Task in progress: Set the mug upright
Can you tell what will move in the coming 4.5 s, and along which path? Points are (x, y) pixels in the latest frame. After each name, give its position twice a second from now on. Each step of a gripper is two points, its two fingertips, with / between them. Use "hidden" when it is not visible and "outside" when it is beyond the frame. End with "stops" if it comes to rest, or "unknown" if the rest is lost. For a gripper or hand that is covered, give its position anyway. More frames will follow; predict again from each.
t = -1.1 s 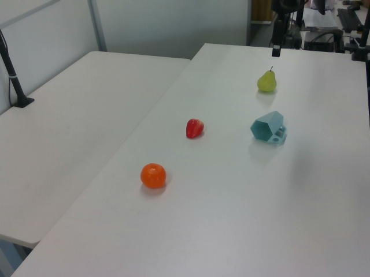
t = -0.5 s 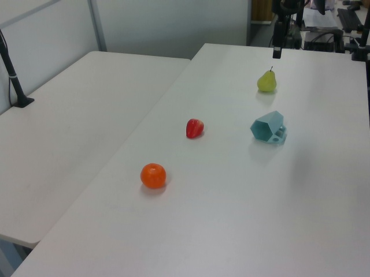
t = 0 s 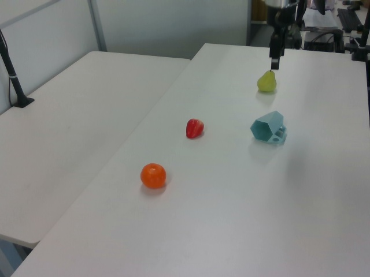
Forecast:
teal hexagonal mug: (269, 128) (269, 128) (269, 128) (269, 128) (270, 128) (268, 119) (267, 110) (248, 132) (251, 141) (252, 142)
black two-finger gripper: (276, 69)/(273, 67) (268, 97)/(262, 93) (263, 128)/(258, 122) (269, 136)/(263, 128) (268, 134)/(266, 129) (266, 126)/(265, 122) (265, 115)/(264, 112) (247, 129)/(247, 126) (246, 133)/(245, 130) (252, 115)/(251, 112)

